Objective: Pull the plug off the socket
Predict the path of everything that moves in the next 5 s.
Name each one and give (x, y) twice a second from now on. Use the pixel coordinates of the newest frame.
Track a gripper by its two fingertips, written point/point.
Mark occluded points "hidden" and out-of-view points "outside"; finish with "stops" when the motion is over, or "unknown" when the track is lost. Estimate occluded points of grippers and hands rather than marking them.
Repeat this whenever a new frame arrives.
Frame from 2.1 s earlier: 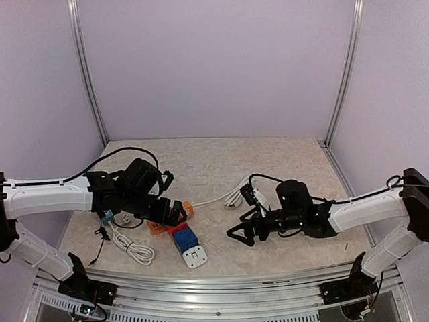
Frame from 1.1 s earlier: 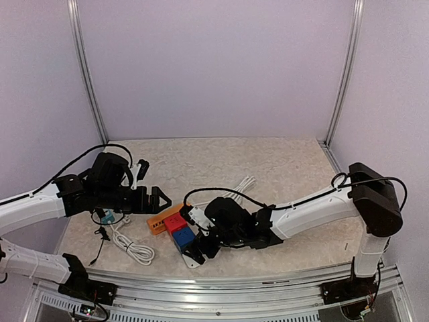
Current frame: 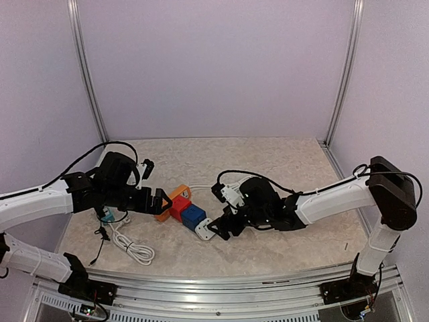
white plug adapter: (206, 229) (206, 229) (206, 229) (206, 229) (207, 228) (210, 229) (218, 231) (225, 230) (233, 230) stops
blue cube socket: (193, 217) (193, 217) (193, 217) (194, 218) (195, 218) (197, 220) (203, 224) (209, 226) (215, 227) stops
red cube socket: (180, 208) (180, 208) (180, 208) (180, 209) (180, 209) (180, 212) (185, 217) (190, 220) (196, 223) stops
orange power strip: (172, 203) (172, 203) (172, 203) (171, 203) (171, 204) (171, 206) (173, 212) (177, 217) (182, 221) stops
robot's left gripper: (149, 201)/(172, 203) (173, 178)/(185, 203) (190, 184)/(189, 210) (193, 196)/(188, 220) (197, 202)/(190, 225) (202, 206)/(193, 227) (211, 215)/(204, 233) (221, 217)/(216, 235) (219, 214)/(215, 233) stops
robot's right gripper: (208, 228)/(224, 212) (208, 233)/(221, 215) (209, 234)/(221, 216) (210, 234)/(222, 216) (218, 236)/(229, 220) (227, 231)/(237, 217) (238, 226)/(248, 215) (249, 224)/(256, 221) (246, 225)/(252, 228) (234, 223)/(238, 227) (236, 230)/(237, 232)

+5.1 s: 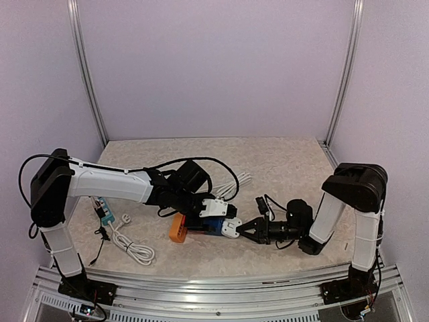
white plug adapter: (232, 228) (232, 226) (231, 224) (230, 222) (229, 221) (230, 222) (230, 222) (233, 222) (237, 223) (239, 224) (243, 221)
blue cube socket: (214, 225) (214, 224) (214, 224) (214, 222) (213, 221) (213, 221) (213, 222) (215, 221) (220, 221) (223, 222) (219, 220)
red cube socket: (195, 223) (195, 222) (195, 222) (195, 221) (194, 220) (194, 220) (194, 220) (197, 220) (201, 219) (203, 220) (200, 218)
robot's right gripper: (237, 230)/(238, 232) (233, 226)/(236, 230) (232, 217)/(234, 220) (231, 213)/(233, 216) (229, 212)/(233, 216) (225, 217)/(230, 220) (226, 218)/(229, 220) (230, 221)/(231, 222) (235, 219)/(237, 220) (237, 221)/(239, 222) (241, 216)/(242, 217)

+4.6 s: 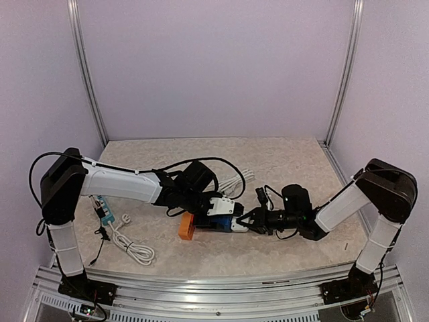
white plug adapter: (240, 224) (244, 220) (249, 211) (255, 198) (256, 195) (242, 211) (236, 216) (235, 219) (234, 225) (231, 226) (230, 223)
blue cube socket: (223, 222) (218, 219) (215, 218) stops
red cube socket: (204, 220) (199, 217) (196, 216) stops
orange power strip: (189, 219) (184, 217) (182, 215) stops
robot's left gripper: (224, 210)/(221, 228) (219, 208)/(217, 226) (216, 203)/(214, 226) (211, 158)/(217, 192) (210, 195)/(217, 231) (220, 210)/(223, 238) (227, 207)/(229, 227) (231, 215)/(232, 221) (229, 222)/(230, 228) (227, 222)/(227, 228) (224, 214)/(226, 233)
robot's right gripper: (238, 221)/(239, 222) (241, 216)/(242, 218) (247, 211)/(248, 212) (252, 199)/(253, 199) (253, 197)/(253, 194) (239, 216)/(237, 212) (234, 221)/(232, 217) (233, 223)/(232, 219) (241, 227)/(237, 209) (238, 227)/(236, 218) (237, 223)/(236, 218)

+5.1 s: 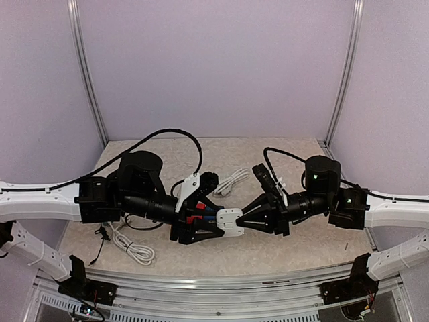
robot's left gripper: (221, 212)/(223, 233) (197, 197)/(204, 216) (206, 204)/(213, 223) (210, 209)/(216, 229) (214, 208)/(219, 229) (209, 212)/(210, 233) (212, 213)/(214, 229) (216, 216)/(219, 230) (213, 212)/(215, 228) (217, 210)/(219, 225) (226, 209)/(230, 224)

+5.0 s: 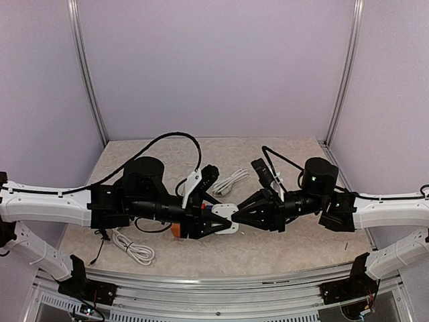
white plug adapter: (225, 219) (224, 220) (223, 220) (223, 219) (223, 219) (223, 218) (211, 198) (167, 164) (142, 150) (146, 156) (147, 161)
robot's left gripper: (226, 209)/(230, 224) (220, 206)/(224, 223) (223, 207)/(226, 219) (220, 205)/(224, 224) (219, 206)/(222, 219) (218, 210)/(218, 216) (210, 197)/(211, 200) (154, 149)/(156, 148) (136, 152)/(138, 149) (143, 158)/(145, 156) (139, 163)/(146, 156)
robot's right gripper: (232, 218)/(231, 215) (231, 219)/(230, 216) (229, 219)/(228, 216) (229, 218)/(229, 215) (229, 217)/(228, 214) (230, 218)/(229, 214) (234, 222)/(232, 205) (240, 222)/(241, 205) (246, 222)/(248, 204) (250, 223)/(252, 205) (252, 223)/(254, 205)

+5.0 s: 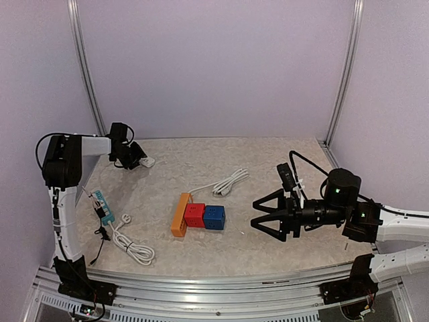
blue cube socket: (214, 217) (214, 217) (214, 217) (216, 219) (219, 222) (222, 224) (224, 226) (223, 227) (220, 226) stops
red cube socket: (195, 215) (195, 215) (195, 215) (196, 216) (200, 219) (203, 222) (204, 224) (204, 224) (202, 223) stops
orange power strip: (181, 215) (181, 215) (181, 215) (182, 216) (186, 219) (188, 221) (190, 223) (189, 223) (187, 221) stops
robot's left gripper: (139, 164)/(146, 156) (127, 153)/(143, 139) (165, 178)/(187, 176) (179, 200)/(198, 201) (186, 205)/(206, 209) (189, 208)/(207, 214) (191, 210)/(208, 217) (188, 211)/(210, 214) stops
robot's right gripper: (252, 223)/(254, 205) (248, 225)/(254, 206) (242, 229)/(252, 208) (236, 227)/(246, 205) (231, 238)/(239, 218) (225, 231)/(231, 212) (221, 235)/(223, 218) (218, 234)/(221, 218) (216, 233)/(220, 218) stops

